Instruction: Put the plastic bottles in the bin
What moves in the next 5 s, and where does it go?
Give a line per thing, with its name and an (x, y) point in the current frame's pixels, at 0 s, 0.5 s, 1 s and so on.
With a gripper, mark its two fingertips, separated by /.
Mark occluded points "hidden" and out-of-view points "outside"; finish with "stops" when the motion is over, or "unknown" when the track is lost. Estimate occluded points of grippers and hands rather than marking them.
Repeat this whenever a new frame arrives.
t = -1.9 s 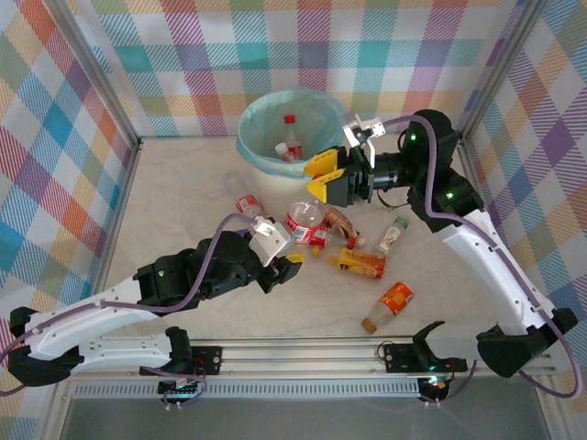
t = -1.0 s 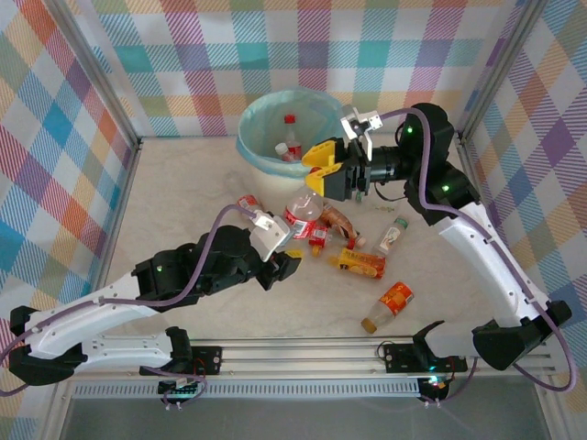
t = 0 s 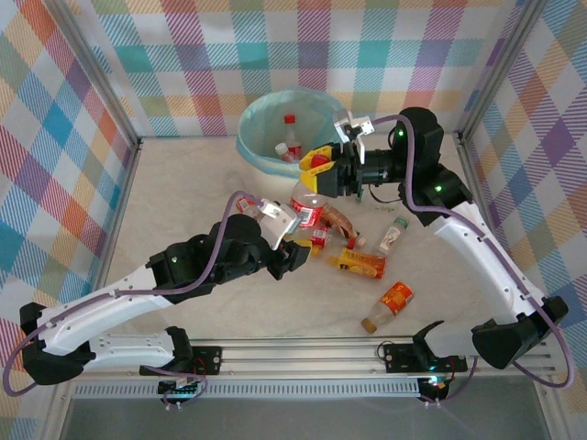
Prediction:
clear bottle with red label: (304, 202) (293, 181) (286, 103) (290, 114) (293, 126) (296, 137) stops
brown coffee bottle: (339, 225) (339, 225) (339, 225) (339, 225) (339, 225) (339, 225) (339, 225) (339, 225) (339, 225) (341, 221) (348, 214)
clear bottle with red cap: (292, 139) (292, 139) (292, 139) (290, 143) (289, 147) stops
robot's left gripper: (298, 231)/(310, 242) (260, 209)/(291, 228) (181, 208)/(223, 211) (170, 218)/(213, 219) (172, 221)/(215, 221) (171, 221)/(214, 221) (202, 218)/(243, 224) (288, 235)/(314, 258) (326, 241)/(334, 271) (337, 241)/(339, 270) (334, 249)/(335, 275)
robot's right gripper: (301, 177)/(301, 166) (296, 145)/(298, 136) (284, 64)/(294, 58) (283, 105)/(292, 99) (281, 141)/(289, 136) (276, 123)/(294, 112) (298, 114)/(317, 101) (353, 172)/(375, 161) (373, 184)/(395, 173) (380, 185)/(403, 173) (380, 185)/(403, 173)

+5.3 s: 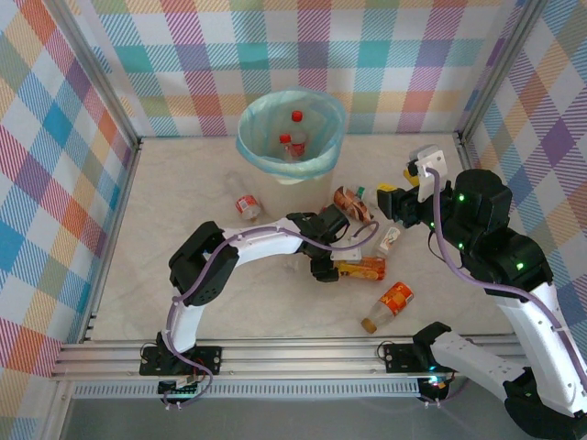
yellow juice bottle: (358, 268) (352, 263) (341, 217) (313, 191) (307, 189) (304, 188) (302, 184) (307, 152) (310, 137) (307, 153) hidden
robot's left gripper: (332, 253)/(333, 274) (326, 252)/(328, 270) (312, 224)/(322, 241) (295, 205)/(310, 219) (289, 205)/(304, 220) (287, 204)/(302, 219) (271, 196)/(300, 219) (214, 194)/(252, 209) (200, 201)/(240, 214) (199, 205)/(240, 217) (195, 207)/(236, 217)
robot's right gripper: (379, 185)/(403, 172) (379, 183)/(403, 171) (359, 169)/(383, 155) (321, 162)/(339, 150) (315, 161)/(328, 150) (310, 163)/(322, 154) (312, 147)/(322, 140) (310, 81)/(329, 71) (299, 113)/(316, 104) (294, 145)/(308, 137) (290, 143)/(310, 134)

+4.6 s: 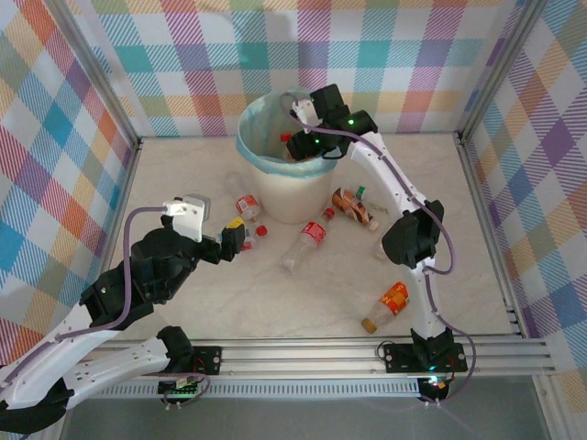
clear bottle with red label: (307, 241) (307, 241) (307, 241) (307, 241) (308, 241) (309, 241) (310, 240) (309, 230) (301, 207) (295, 168) (289, 130)
robot's left gripper: (199, 206)/(239, 218) (195, 207)/(236, 217) (219, 209)/(257, 225) (273, 227)/(300, 249) (279, 244)/(304, 261) (285, 257)/(302, 268) (283, 262)/(297, 273) (284, 249)/(295, 265) (283, 235)/(295, 252) (264, 220)/(287, 241) (204, 211)/(242, 224)
robot's right gripper: (294, 148)/(309, 140) (289, 137)/(310, 128) (304, 103)/(328, 91) (347, 161)/(374, 147) (359, 166)/(388, 153) (360, 165)/(389, 153) (360, 165)/(389, 153) (336, 167)/(359, 151) (318, 169)/(328, 160) (318, 162)/(325, 157) (321, 88)/(330, 81)

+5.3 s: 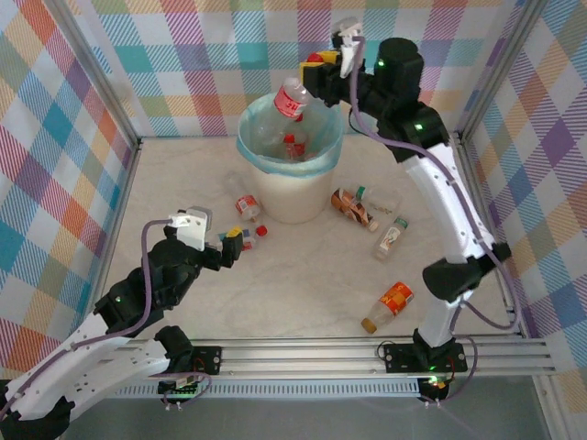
clear bottle with red label: (285, 106) (285, 130) (283, 145) (280, 149) (279, 149) (278, 149) (277, 149) (276, 149) (265, 153) stops
robot's left gripper: (197, 217)/(236, 227) (199, 218)/(238, 228) (195, 220)/(234, 230) (193, 222)/(232, 231) (192, 224)/(231, 232) (192, 227)/(231, 235) (191, 227)/(230, 234) (192, 227)/(231, 234) (180, 232)/(220, 235) (174, 225)/(214, 223) (228, 228)/(261, 228)
robot's right gripper: (303, 65)/(313, 59) (287, 95)/(296, 89) (273, 132)/(280, 125) (274, 131)/(280, 125) (271, 134)/(278, 128) (271, 134)/(277, 128) (268, 135)/(277, 127) (264, 129)/(279, 118) (262, 128)/(272, 122) (267, 125)/(278, 120) (331, 158)/(349, 151)

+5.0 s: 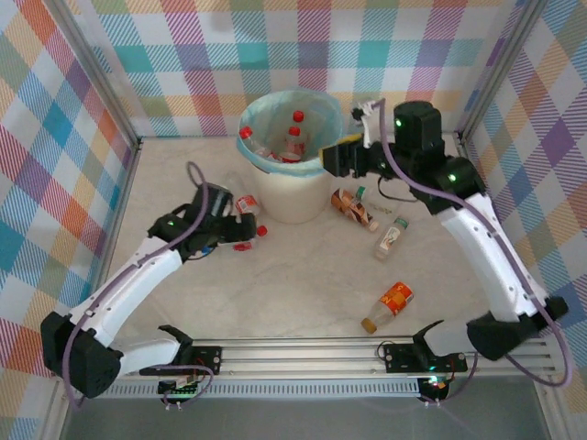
bottle with orange label and gold cap: (388, 306) (388, 306) (388, 306) (391, 309) (377, 291) (346, 215) (324, 198) (319, 198) (321, 196) (319, 170) (307, 121)
robot's left gripper: (216, 227)/(249, 224) (323, 271)/(347, 298) (362, 298)/(379, 327) (361, 309)/(371, 327) (349, 300)/(357, 309) (328, 238)/(338, 247) (305, 224)/(317, 233) (305, 224)/(316, 233) (308, 227)/(318, 237) (271, 207)/(300, 226) (178, 212)/(220, 207)
robot's right gripper: (321, 152)/(339, 144) (397, 196)/(421, 192) (415, 187)/(442, 184) (418, 188)/(445, 185) (417, 187)/(444, 184) (368, 179)/(392, 170) (332, 179)/(345, 169) (323, 188)/(331, 178) (322, 185)/(329, 175) (323, 146)/(335, 137) (303, 92)/(321, 85)

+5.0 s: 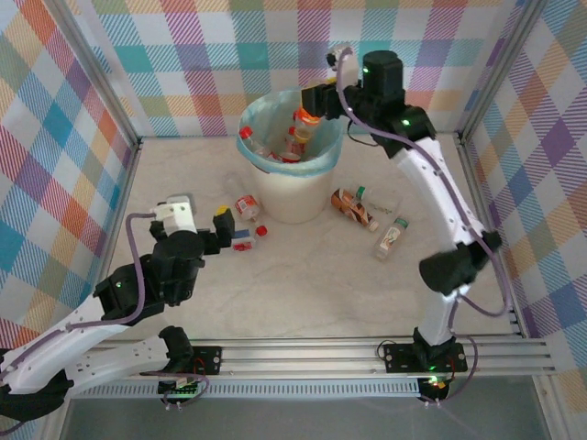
bottle with orange label and gold cap: (306, 119) (313, 140) (311, 149) stops
clear tea bottle with green neck band: (391, 236) (391, 236) (391, 236) (391, 236) (391, 236) (391, 236) (391, 236) (391, 236) (390, 236) (386, 230) (369, 211)
robot's left gripper: (178, 211)/(221, 207) (167, 221)/(209, 214) (173, 221)/(215, 216) (176, 221)/(218, 216) (216, 216)/(255, 221) (288, 211)/(322, 225) (353, 222)/(382, 239) (370, 242)/(395, 259) (373, 247)/(391, 261) (373, 244)/(386, 255) (360, 205)/(374, 220)
robot's right gripper: (303, 92)/(321, 85) (300, 117)/(317, 108) (295, 135)/(313, 124) (291, 114)/(311, 103) (305, 99)/(328, 88) (396, 168)/(420, 170) (421, 223)/(440, 235) (425, 221)/(446, 233) (426, 218)/(446, 231) (430, 202)/(451, 214) (419, 148)/(434, 152)

